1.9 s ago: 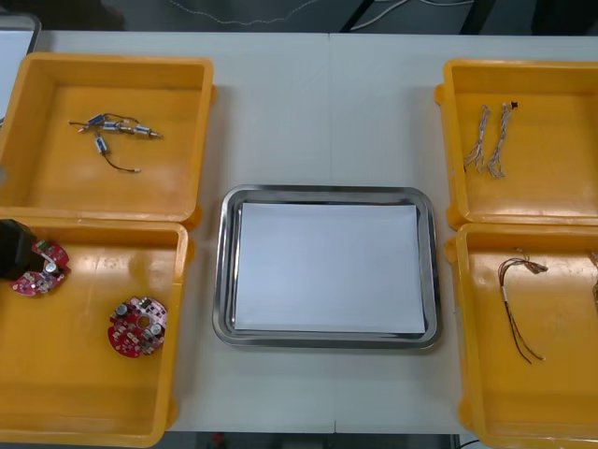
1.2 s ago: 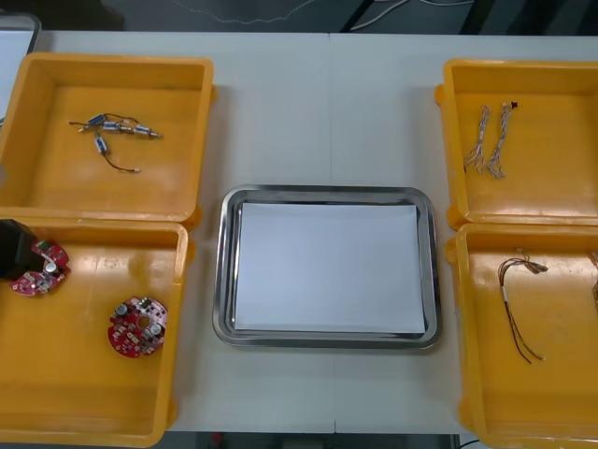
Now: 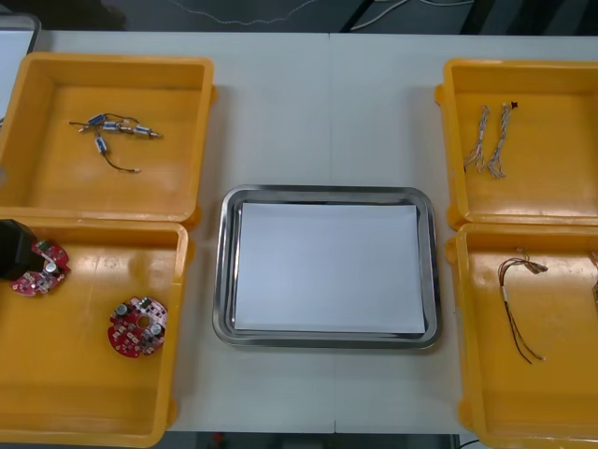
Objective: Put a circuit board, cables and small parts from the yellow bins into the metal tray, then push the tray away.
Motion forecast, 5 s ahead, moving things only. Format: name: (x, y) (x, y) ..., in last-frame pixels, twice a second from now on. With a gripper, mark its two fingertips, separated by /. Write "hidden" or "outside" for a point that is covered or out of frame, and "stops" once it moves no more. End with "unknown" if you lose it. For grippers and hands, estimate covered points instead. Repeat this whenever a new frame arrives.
robot's left gripper: (37, 263)/outside (37, 263)/outside (37, 263)/outside (37, 263)/outside (38, 266)/outside (39, 273)/(1, 279) (49, 257)/(15, 262) (54, 259)/(21, 264) (60, 255)/(27, 259) (65, 261)/(33, 265) (68, 265)/(37, 269)
robot's right gripper: outside outside outside outside outside outside outside outside outside (592, 300)/outside (592, 305)/outside

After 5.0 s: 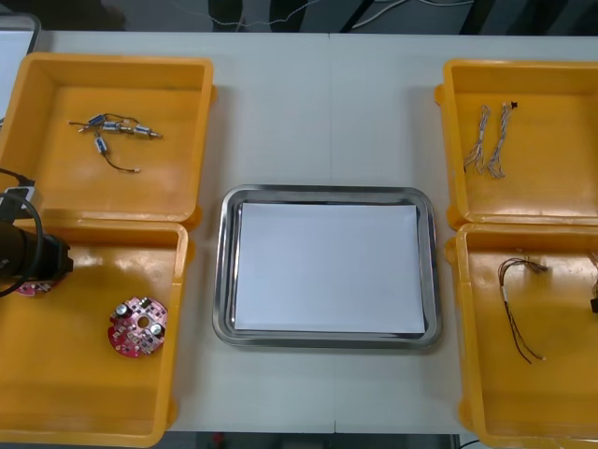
round red circuit board: (39, 268) (39, 268) (38, 278) (37, 288) (40, 298) (56, 310) (61, 314) stops
multicoloured cable with white connectors: (596, 288) (596, 288) (596, 288) (596, 288) (596, 288) (596, 288) hidden hidden hidden (596, 199) (557, 224)
robot's left gripper: (68, 265)/(37, 269) (64, 268)/(47, 270) (59, 268)/(51, 269) (51, 272)/(43, 272) (53, 305)/(45, 305) (70, 314)/(62, 314) (76, 320)/(69, 320) (86, 320)/(56, 318) (78, 326)/(46, 325) (70, 311)/(38, 308) (68, 303)/(41, 290)
robot's right gripper: (592, 305)/outside (593, 290)/outside (588, 294)/outside (579, 299)/outside (579, 300)/outside (595, 302)/(595, 303) outside outside outside outside (557, 236)/(557, 236)

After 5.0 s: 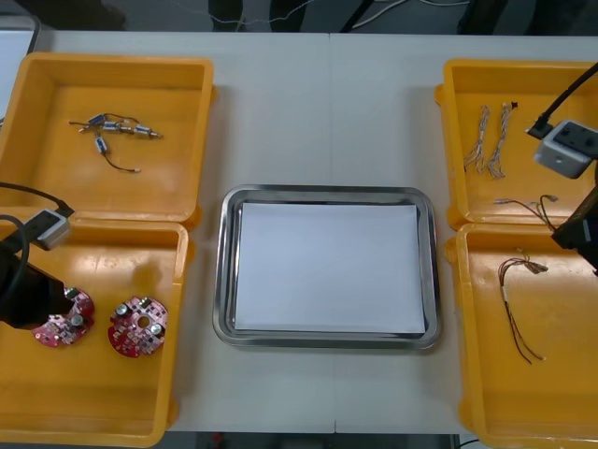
round red circuit board: (63, 317) (63, 317) (63, 317) (63, 317) (63, 317) (63, 317) (63, 317) (60, 316) (47, 312) (34, 307) (29, 300)
multicoloured cable with white connectors: (557, 224) (502, 223) (473, 232) stops
robot's left gripper: (68, 303)/(41, 290) (80, 292)/(54, 278) (86, 296)/(64, 279) (78, 292)/(56, 276) (82, 295)/(63, 276) (81, 299)/(61, 281) (81, 299)/(61, 280) (77, 297)/(67, 288) (73, 294)/(71, 291) (62, 288)/(59, 285) (35, 277)/(32, 275)
robot's right gripper: (557, 236)/(557, 236) (505, 230)/(505, 229) (478, 238)/(478, 237) (475, 239)/(475, 238) stops

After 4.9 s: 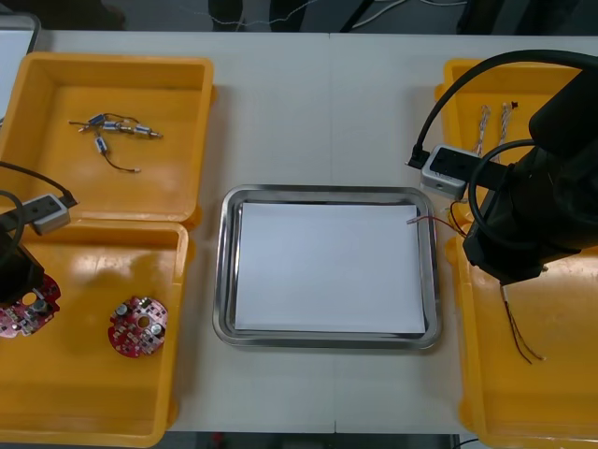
round red circuit board: (23, 303) (51, 289) (110, 281) (175, 281) (223, 284) (256, 292) (265, 297) stops
multicoloured cable with white connectors: (468, 233) (468, 233) (468, 233) (468, 233) (468, 233) (468, 233) (468, 233) (468, 233) (465, 234) (459, 235) (436, 244)
robot's left gripper: (33, 278)/(31, 275) (44, 266)/(40, 264) (112, 250)/(108, 249) (177, 250)/(173, 249) (229, 256)/(225, 254) (255, 265)/(251, 264) (263, 269)/(259, 268) (264, 272)/(260, 271) (274, 273)/(254, 268) (278, 271)/(248, 264) (269, 258)/(238, 254)
robot's right gripper: (474, 241)/(474, 241) (474, 241)/(474, 241) (474, 241)/(474, 241) (474, 241)/(474, 241) (473, 242)/(474, 241) (473, 242)/(474, 241) (473, 242)/(474, 241) (473, 242)/(474, 241) (473, 242)/(474, 241) (473, 242)/(473, 241) (446, 253)/(446, 252)

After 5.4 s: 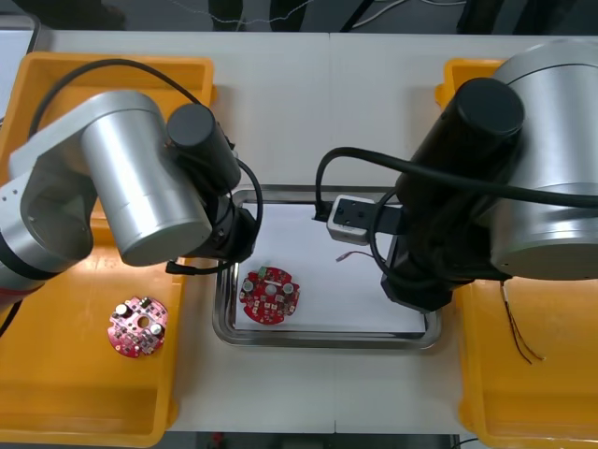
multicoloured cable with white connectors: (398, 261) (380, 269) (372, 275) (366, 285) stops
robot's left gripper: (240, 241)/(207, 239) (182, 202)/(147, 206) (145, 184)/(110, 187) (128, 151)/(95, 158) (107, 137)/(75, 143) (107, 131)/(78, 139) (115, 141)/(88, 148) (115, 139)/(88, 147) (115, 143)/(88, 149) (116, 147)/(89, 154) (109, 146)/(100, 149)
robot's right gripper: (398, 268)/(399, 267) (379, 274)/(379, 273) (369, 279)/(369, 278) (369, 293)/(369, 293) (359, 304)/(359, 303) (356, 312)/(357, 281) (350, 290)/(354, 260) (384, 273)/(392, 241) (397, 242)/(410, 211) (435, 198)/(454, 170) (474, 133)/(501, 113)

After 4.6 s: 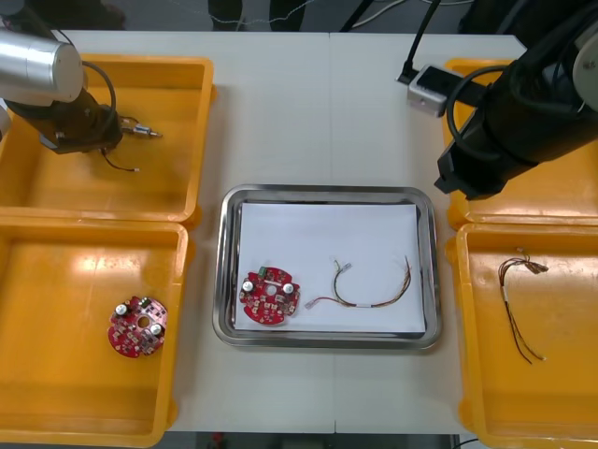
small blue solenoid with black wire: (105, 150) (104, 152) (95, 149) (86, 143) (93, 138) (153, 143) (208, 175) (233, 201) (252, 225) (262, 240) (262, 240)
robot's left gripper: (115, 146)/(92, 151) (109, 147)/(100, 149) (107, 149)/(97, 151) (91, 139)/(80, 140) (105, 132)/(94, 131) (161, 130)/(149, 131) (215, 167)/(204, 167) (254, 199)/(244, 199) (264, 225)/(254, 225) (268, 226)/(258, 226) (276, 225)/(247, 224)
robot's right gripper: (441, 185)/(461, 157) (486, 126)/(515, 107) (534, 114)/(569, 100) (561, 112)/outside (549, 103)/(586, 103) (536, 105)/(568, 114) (513, 118)/(542, 129) (503, 121)/(530, 132) (502, 114)/(529, 125) (501, 119)/(528, 131) (500, 129)/(526, 141)

